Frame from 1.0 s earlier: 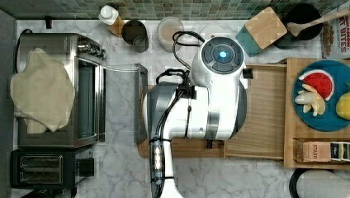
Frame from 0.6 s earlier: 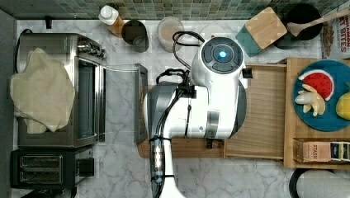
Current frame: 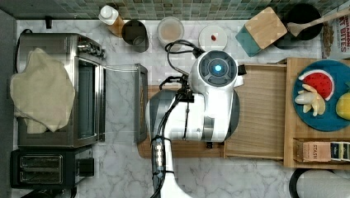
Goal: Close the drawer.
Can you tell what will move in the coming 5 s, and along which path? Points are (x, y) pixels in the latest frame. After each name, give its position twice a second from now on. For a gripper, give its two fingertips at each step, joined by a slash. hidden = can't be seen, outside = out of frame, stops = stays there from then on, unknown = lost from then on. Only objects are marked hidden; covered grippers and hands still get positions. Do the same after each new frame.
wooden drawer with black handle: (256, 110) (256, 110) (256, 110) (256, 110) (256, 110) (258, 110) (269, 110) (292, 111) (312, 112) stops
gripper: (200, 92)/(196, 90) (198, 103)/(193, 102) (197, 101)/(193, 100) (196, 105)/(192, 104) (196, 112)/(192, 111) (209, 107)/(205, 107) (222, 109)/(218, 108) (247, 110)/(243, 110) (266, 111)/(262, 110) stops

